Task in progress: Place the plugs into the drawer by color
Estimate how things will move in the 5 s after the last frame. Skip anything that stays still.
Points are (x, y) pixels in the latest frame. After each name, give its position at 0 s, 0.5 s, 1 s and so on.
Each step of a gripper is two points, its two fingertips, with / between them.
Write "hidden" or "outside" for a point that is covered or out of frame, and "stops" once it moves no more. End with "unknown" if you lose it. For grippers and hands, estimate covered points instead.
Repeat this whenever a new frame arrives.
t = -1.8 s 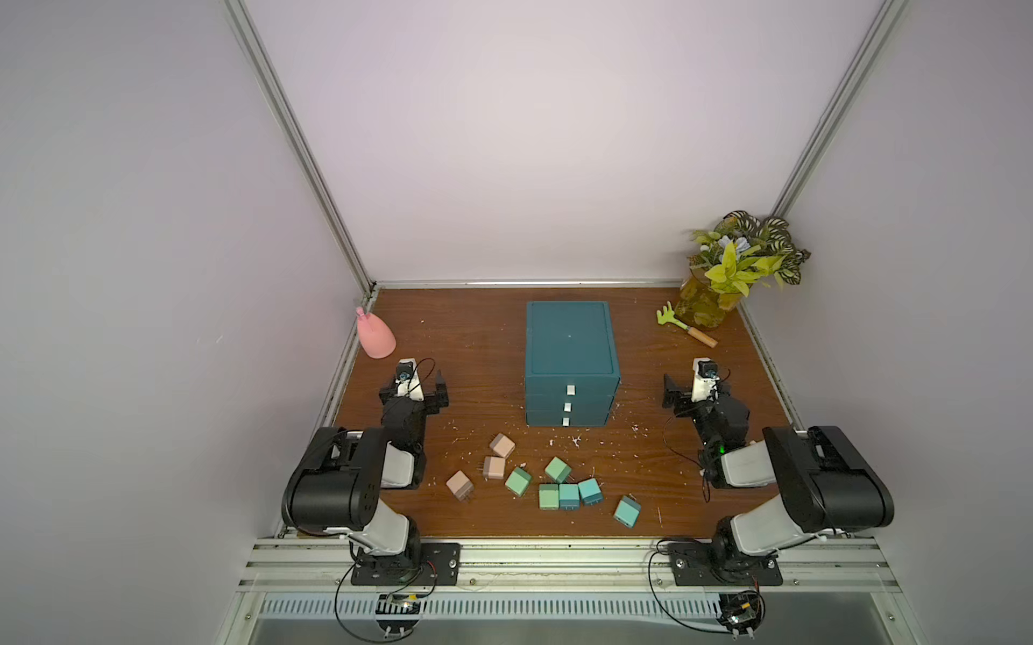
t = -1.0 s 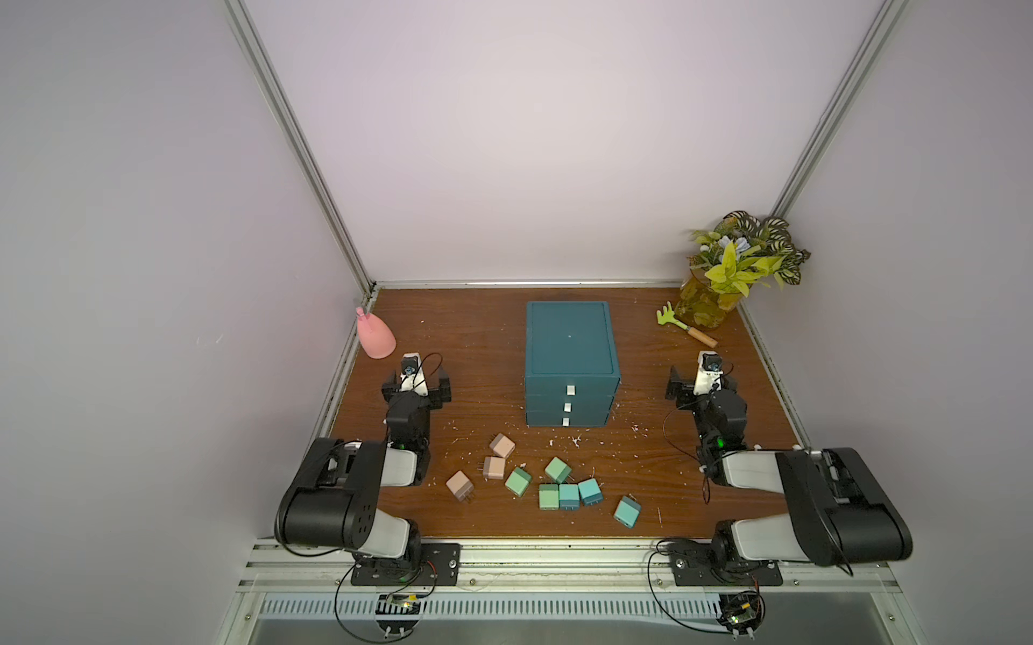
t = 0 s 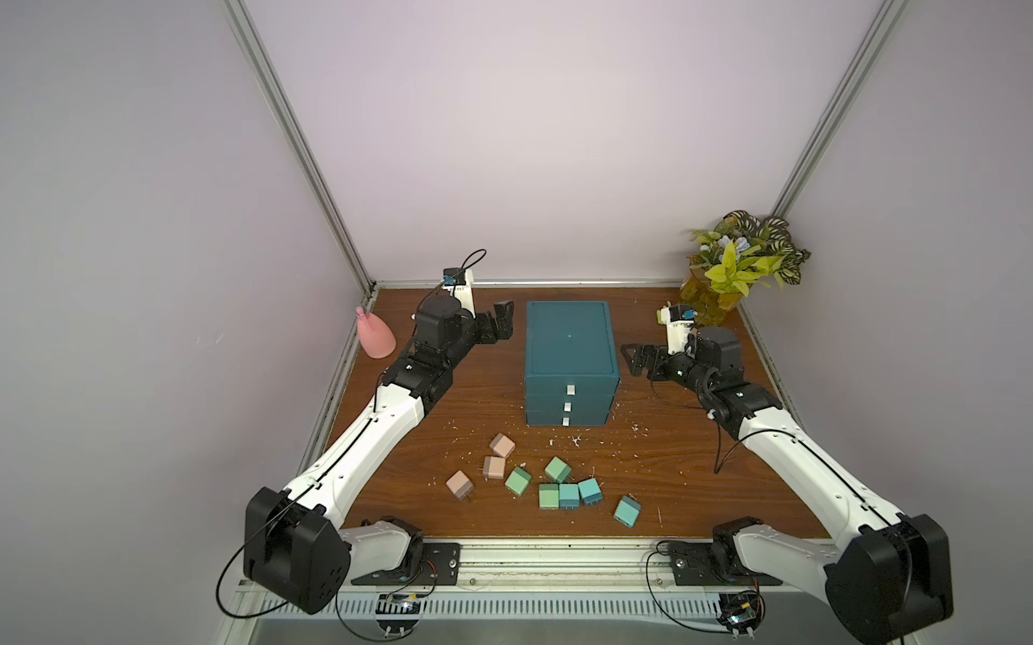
teal drawer cabinet: (571, 361) (569, 362) (566, 360) (561, 345) (557, 331) stops
teal drawer with white tab: (571, 355) (569, 355) (566, 352) (561, 336) (557, 321) stops
left gripper: (497, 306)/(508, 302) (520, 332)/(528, 324) (532, 343)/(538, 334) (529, 336)/(536, 326) (526, 326)/(533, 316) stops
right gripper: (623, 350)/(634, 345) (616, 353)/(624, 347) (602, 348)/(609, 341) (583, 316)/(589, 309) (575, 284)/(581, 276) (593, 320)/(601, 313) (589, 338)/(598, 331) (596, 334)/(605, 328) (603, 340)/(613, 334) (593, 343)/(603, 336) (577, 340)/(585, 335)

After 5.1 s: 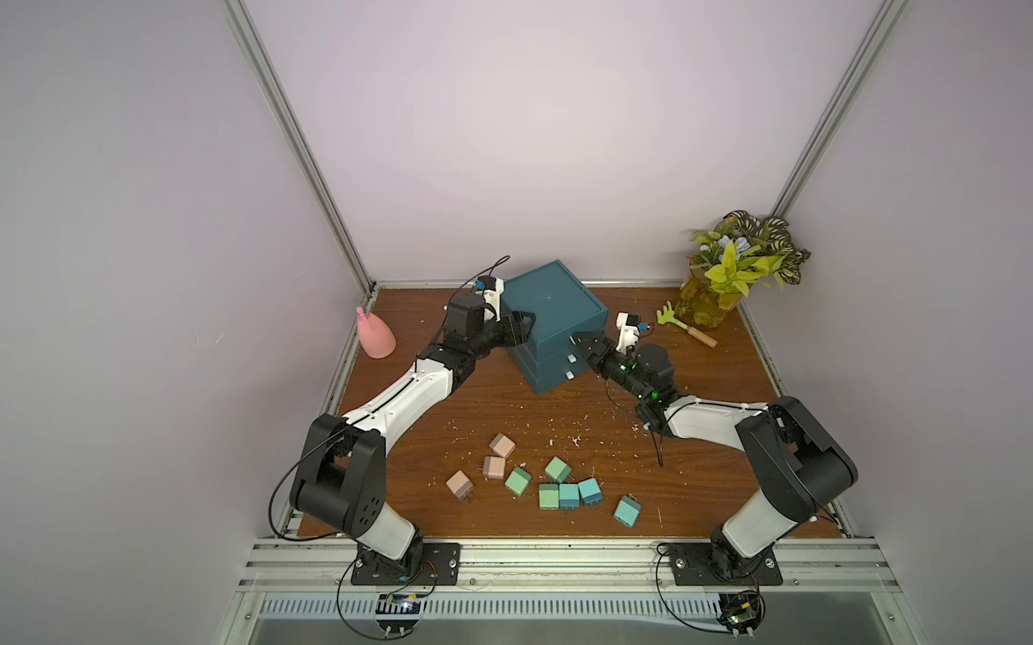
teal drawer with white tab: (557, 314) (550, 310) (549, 308) (556, 329) (560, 342) stops
pink cube plug: (502, 445) (502, 445) (502, 445) (502, 445) (502, 445) (502, 445) (502, 445) (502, 445) (500, 447) (501, 442) (504, 397)
left gripper: (525, 322)/(531, 314) (515, 300)/(521, 292) (515, 287)/(520, 279) (515, 287)/(520, 279) (515, 288)/(520, 280) (515, 291)/(520, 283) (519, 288)/(524, 280) (514, 287)/(519, 280) (498, 301)/(506, 296) (494, 305)/(503, 300) (484, 295)/(494, 290)
right gripper: (573, 339)/(579, 335) (565, 334)/(570, 331) (557, 332)/(562, 329) (564, 354)/(569, 351) (563, 381)/(569, 377) (550, 418)/(557, 409) (522, 441)/(532, 430) (495, 453)/(507, 439) (494, 453)/(505, 440) (494, 449)/(506, 436) (497, 405)/(509, 392)

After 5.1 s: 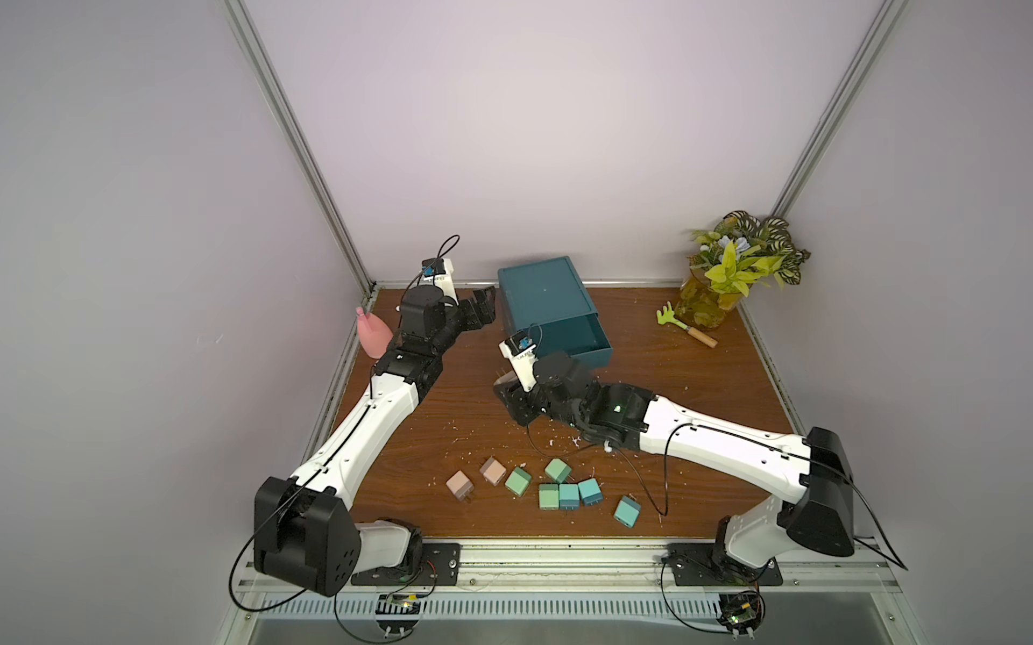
pink cube plug: (505, 385) (528, 321) hidden hidden hidden hidden hidden hidden (541, 358) stops
right gripper: (497, 393)/(510, 381) (520, 332)/(534, 323) (523, 351)/(538, 344) (526, 354)/(540, 347) (534, 356)/(548, 350) (543, 358)/(557, 351) (532, 360)/(551, 351) (529, 375)/(544, 361) (506, 470)/(518, 455) (487, 478)/(499, 462) (483, 472)/(496, 458)

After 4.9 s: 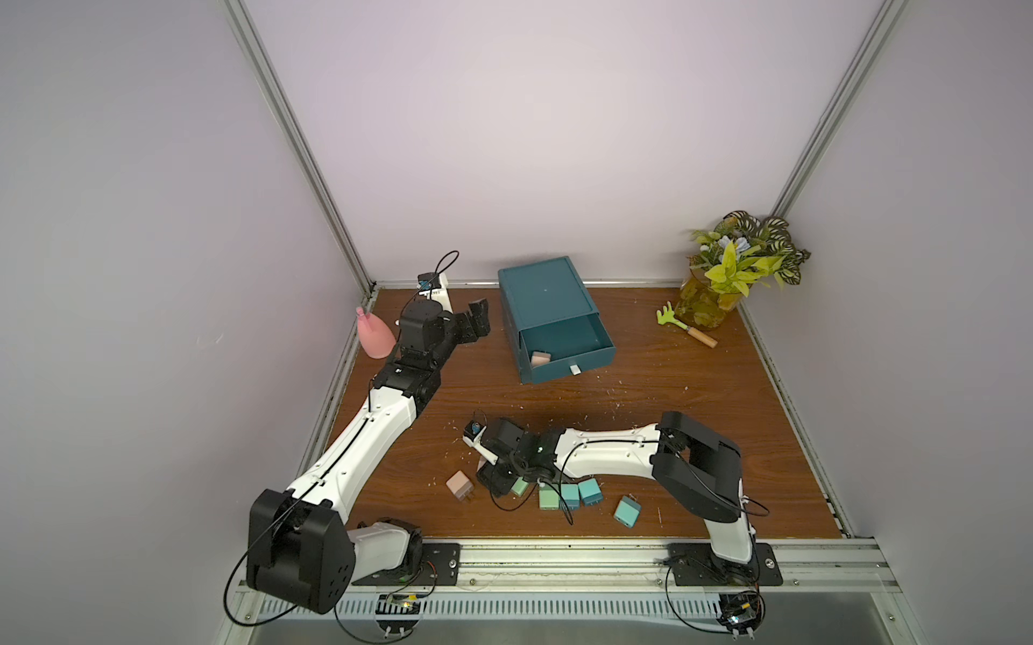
pink cube plug: (487, 468) (497, 451) hidden hidden hidden hidden hidden hidden hidden hidden (525, 340)
left gripper: (473, 303)/(486, 298) (473, 303)/(486, 298) (473, 303)/(486, 298) (473, 303)/(486, 298) (473, 303)/(486, 298) (473, 303)/(486, 298) (473, 303)/(486, 298) (473, 303)/(486, 298) (473, 303)/(486, 298) (473, 303)/(486, 298) (479, 279)/(492, 274)
right gripper: (481, 476)/(494, 461) (490, 460)/(503, 446) (491, 448)/(502, 434) (488, 443)/(499, 430) (484, 445)/(496, 433) (479, 451)/(491, 440) (486, 453)/(497, 442) (492, 450)/(504, 439) (493, 448)/(504, 437) (494, 447)/(505, 436) (513, 368)/(527, 357)

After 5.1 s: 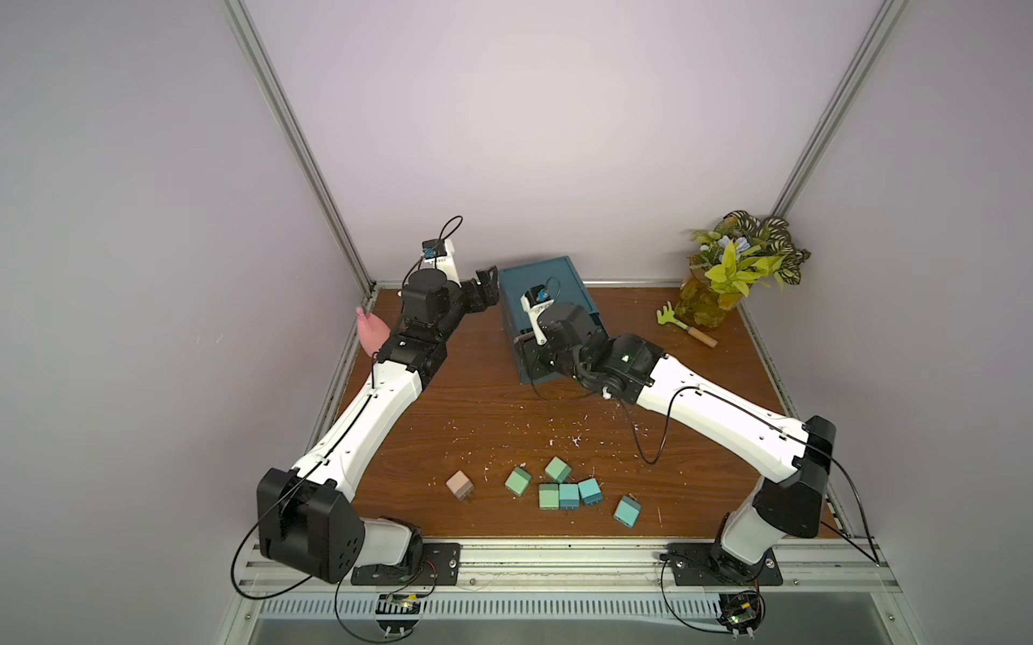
pink cube plug: (525, 340) (552, 326) hidden hidden hidden hidden (560, 352) stops
pink cube plug: (460, 484) (460, 484) (460, 484) (460, 484) (460, 484) (460, 484) (459, 484) (461, 479) (468, 466) (528, 379) hidden
left gripper: (481, 273)/(494, 268) (513, 281)/(521, 276) (515, 289)/(523, 284) (515, 292)/(523, 287) (512, 290)/(520, 285) stops
right gripper: (518, 348)/(533, 337) (547, 334)/(560, 324) (551, 349)/(567, 342) (552, 353)/(569, 346) (529, 381)/(545, 372) (499, 427)/(513, 414) (468, 486)/(481, 471) (455, 488)/(468, 473) (463, 475)/(476, 461) (524, 387)/(537, 376) (566, 335)/(581, 326)

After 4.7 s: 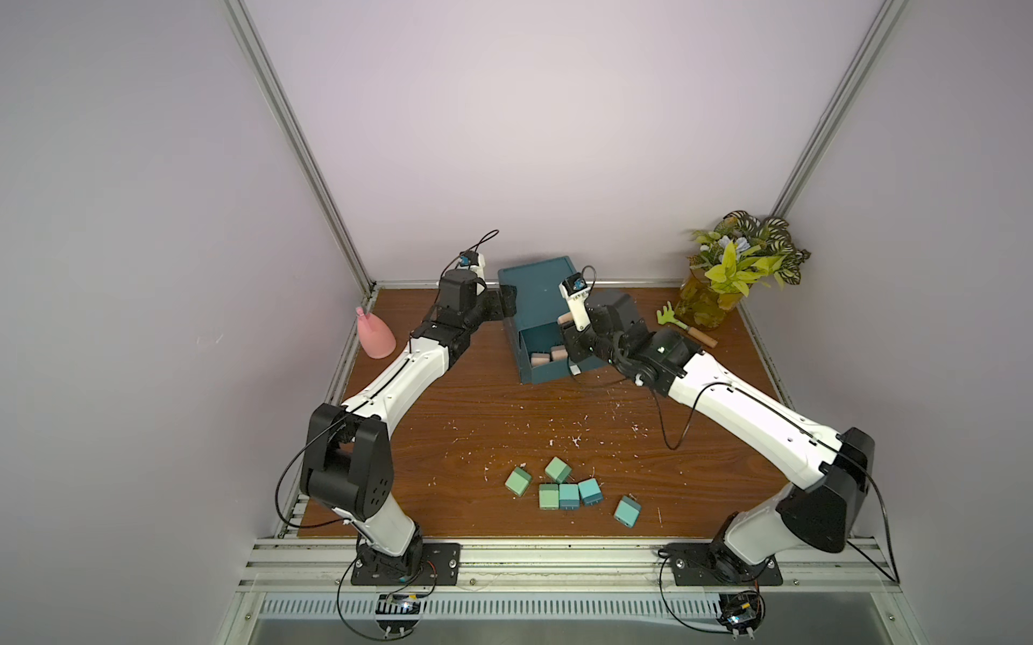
teal drawer with white tab: (565, 345) (565, 345) (565, 345) (566, 345) (566, 345) (565, 345) (565, 345) (565, 345) (560, 332) (554, 320) (551, 313)
pink cube plug: (541, 358) (541, 358) (541, 358) (541, 358) (541, 358) (541, 358) (541, 358) (541, 358) (536, 347) (531, 335) hidden
pink cube plug: (560, 352) (560, 352) (560, 352) (561, 352) (562, 352) (562, 352) (562, 352) (562, 352) (556, 341) (551, 330) hidden
pink cube plug: (566, 324) hidden hidden hidden hidden (591, 340) (591, 340) (591, 340) (586, 331) (581, 321) hidden
left gripper: (505, 290)/(513, 285) (506, 291)/(514, 286) (507, 292)/(515, 287) (507, 292)/(515, 287) (507, 277)/(515, 272) (511, 260)/(519, 255) (518, 269)/(526, 264) stops
right gripper: (562, 332)/(576, 322) (570, 337)/(585, 328) (578, 342)/(594, 333) (580, 343)/(599, 335) (592, 349)/(609, 341) (599, 367)/(611, 360) (575, 385)/(586, 380) (565, 379)/(575, 374) (554, 365)/(564, 360) (543, 351)/(553, 346) (537, 343)/(547, 338)

